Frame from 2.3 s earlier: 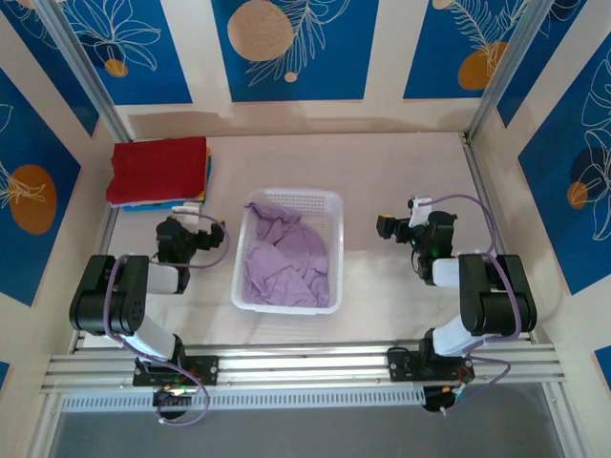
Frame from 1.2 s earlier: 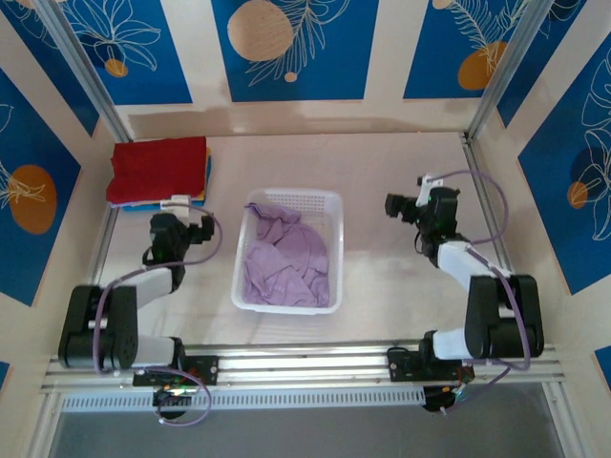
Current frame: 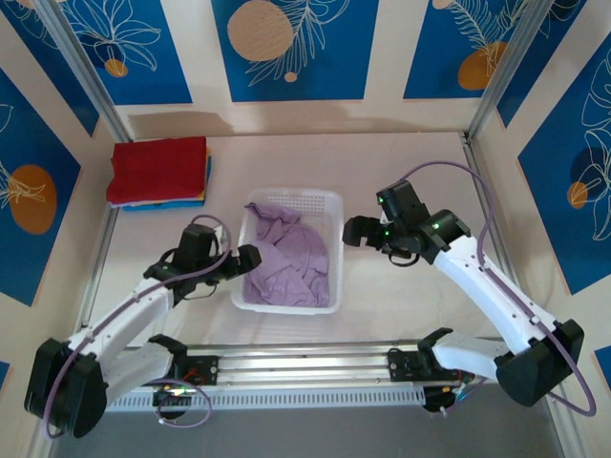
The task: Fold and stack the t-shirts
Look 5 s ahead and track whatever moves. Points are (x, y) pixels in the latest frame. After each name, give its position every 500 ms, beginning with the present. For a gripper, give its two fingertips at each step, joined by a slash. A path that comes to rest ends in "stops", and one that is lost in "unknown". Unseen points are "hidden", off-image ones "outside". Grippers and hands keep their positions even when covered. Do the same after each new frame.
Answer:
white plastic basket: (288, 251) (323, 244) (377, 236) (388, 235) (409, 239) (417, 240) (424, 218) (422, 205) (421, 203) (421, 202) (423, 194)
purple t-shirt: (285, 259) (319, 251) (372, 242) (383, 240) (401, 245) (408, 247) (415, 226) (413, 213) (412, 212) (412, 210) (413, 201)
robot's left gripper: (233, 269)/(259, 258) (279, 251)/(307, 244) (340, 223)/(369, 215) (307, 217)/(338, 212) (297, 224)/(329, 221) (293, 225)/(325, 223) (287, 232)/(319, 230) (286, 233)/(318, 232) (285, 238)/(317, 236) stops
robot's right gripper: (351, 235)/(385, 242) (388, 220)/(422, 235) (397, 223)/(425, 247) (381, 243)/(408, 266) (408, 248)/(436, 270) (410, 243)/(438, 264) (410, 225)/(438, 240) (405, 211)/(435, 224) (399, 230)/(426, 248) (399, 225)/(424, 243) (405, 213)/(427, 234)

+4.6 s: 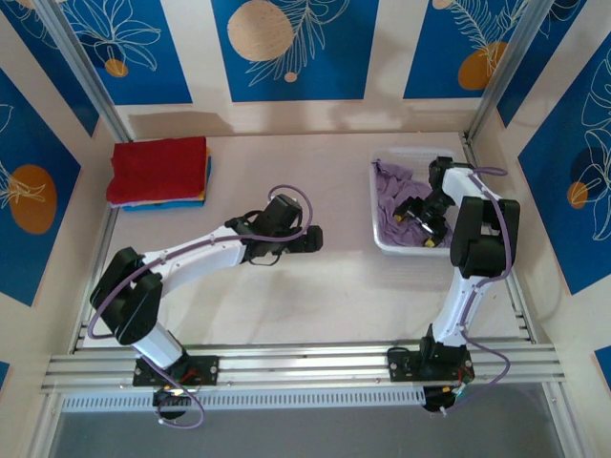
white plastic basket: (421, 201) (424, 193) (431, 172) (434, 164) stops
purple t-shirt: (412, 209) (413, 198) (420, 179) (423, 170) (425, 144) (376, 164) (302, 230) (290, 243) (290, 242) (309, 239) (305, 246)
robot's left gripper: (283, 240)/(315, 239) (283, 242)/(315, 240) (283, 245)/(315, 244) (285, 240)/(317, 239) (256, 216)/(290, 213) (207, 219)/(241, 213) (200, 255)/(234, 250) (223, 279)/(253, 271) (259, 262)/(282, 258) (279, 253)/(280, 253) (287, 175)/(288, 175)
robot's right gripper: (400, 224)/(425, 243) (405, 210)/(427, 230) (416, 183)/(438, 202) (431, 183)/(434, 186) (442, 124)/(445, 125) (410, 102)/(414, 102) (286, 188)/(310, 190) (313, 202)/(334, 208) (317, 246)/(330, 250) (324, 243)/(324, 243) (344, 215)/(344, 215)

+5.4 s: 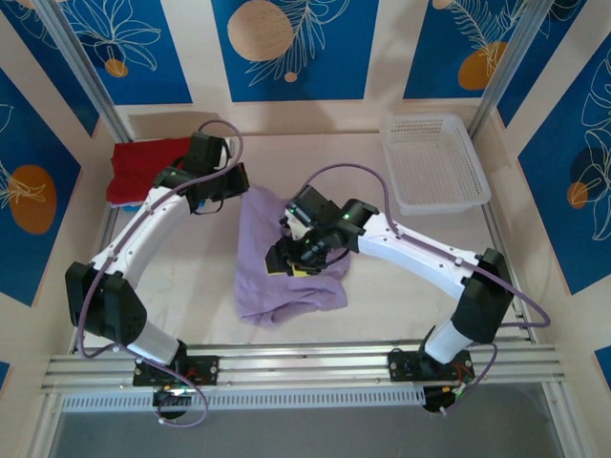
purple t-shirt: (288, 260) (284, 261) (284, 260) (283, 259) (282, 258) (277, 256) (274, 255) (274, 254) (278, 251) (281, 260) (276, 257)
robot's left gripper: (246, 182)/(246, 182) (241, 207)/(263, 204) (315, 274)/(334, 286) (338, 292)/(350, 301) (339, 304)/(340, 305) (277, 234)/(277, 234) (168, 217)/(169, 217) (175, 225)/(176, 225) (159, 179)/(160, 179) (140, 211)/(141, 211) (151, 183)/(151, 183)
robot's right gripper: (271, 271)/(289, 272) (327, 236)/(344, 242) (387, 203)/(399, 216) (416, 209)/(424, 224) (413, 211)/(421, 226) (373, 218)/(386, 228) (322, 220)/(337, 222) (328, 236)/(332, 237) (350, 183)/(350, 184) (387, 232)/(387, 232) (367, 219)/(368, 219)

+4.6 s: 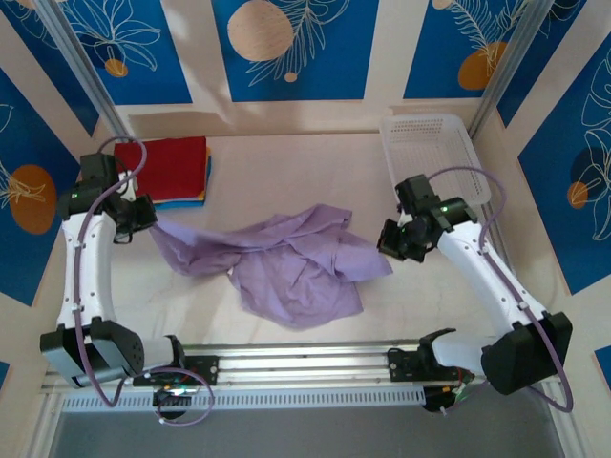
purple t-shirt: (282, 262) (274, 251) (270, 236) (288, 266) (288, 266) (287, 263) (283, 245) (279, 228) (272, 207) (273, 187) (264, 192)
robot's left gripper: (146, 221)/(147, 221) (142, 156)/(142, 156) (127, 190)/(128, 190) (159, 242)/(159, 242) (165, 244)/(166, 244) (166, 243)/(167, 243) (163, 238)/(163, 238) (158, 184)/(158, 184) (116, 103)/(117, 102) (71, 64)/(71, 64) (1, 52)/(2, 52)
robot's right gripper: (384, 251)/(385, 251) (365, 193)/(366, 193) (387, 242)/(387, 243) (354, 247)/(371, 252) (335, 210)/(346, 211) (343, 213)/(347, 213) (347, 203)/(348, 203) (373, 155)/(374, 155) (420, 122)/(421, 123) (467, 118)/(468, 118) (495, 127)/(496, 127)

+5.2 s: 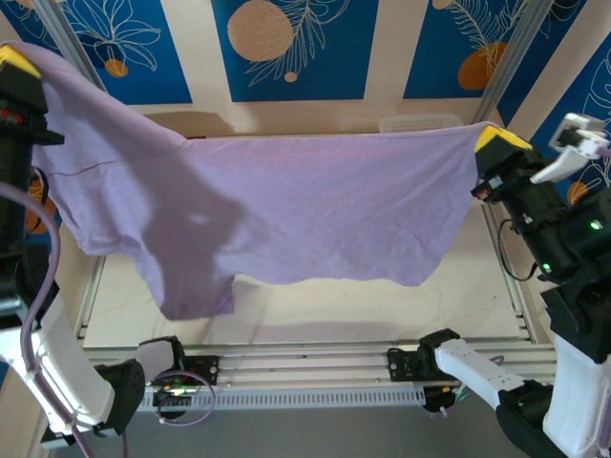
purple t-shirt: (256, 198) (286, 233) (288, 222) (286, 228) (286, 228) (286, 228) (287, 228) (288, 229) (289, 230) stops
robot's left gripper: (14, 44)/(15, 44) (169, 77)/(169, 77) (181, 102)/(207, 95) (174, 134)/(201, 125) (180, 230)/(207, 220) (179, 269)/(206, 257) (171, 273)/(196, 260) (171, 284)/(185, 277) (185, 281)/(185, 281) (178, 275)/(179, 275) (182, 290)/(183, 290)
robot's right gripper: (487, 127)/(488, 127) (411, 139)/(411, 139) (406, 137)/(428, 143) (397, 194)/(418, 202) (395, 277)/(408, 289) (404, 292)/(412, 301) (407, 291)/(408, 291) (413, 288)/(414, 289) (415, 289)/(415, 289) (422, 294)/(422, 294) (420, 296)/(421, 297)

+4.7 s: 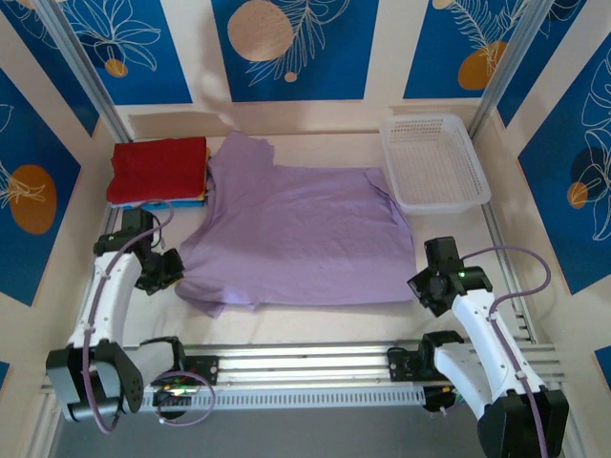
robot's left gripper: (177, 279)/(177, 279) (184, 292)/(184, 292) (190, 269)/(190, 268) (186, 253)/(186, 253) (185, 243)/(185, 243) (170, 246)/(187, 237) (185, 288)/(200, 280) (203, 297)/(212, 292) (210, 296)/(211, 295) (212, 292)/(213, 292) (211, 288)/(211, 288)
robot's right gripper: (422, 294)/(423, 294) (418, 298)/(419, 298) (419, 288)/(419, 288) (419, 268)/(419, 268) (416, 258)/(417, 259) (411, 245)/(422, 256) (334, 267)/(347, 270) (302, 272)/(313, 273) (267, 284)/(279, 282) (255, 289)/(266, 285) (254, 287)/(264, 281)

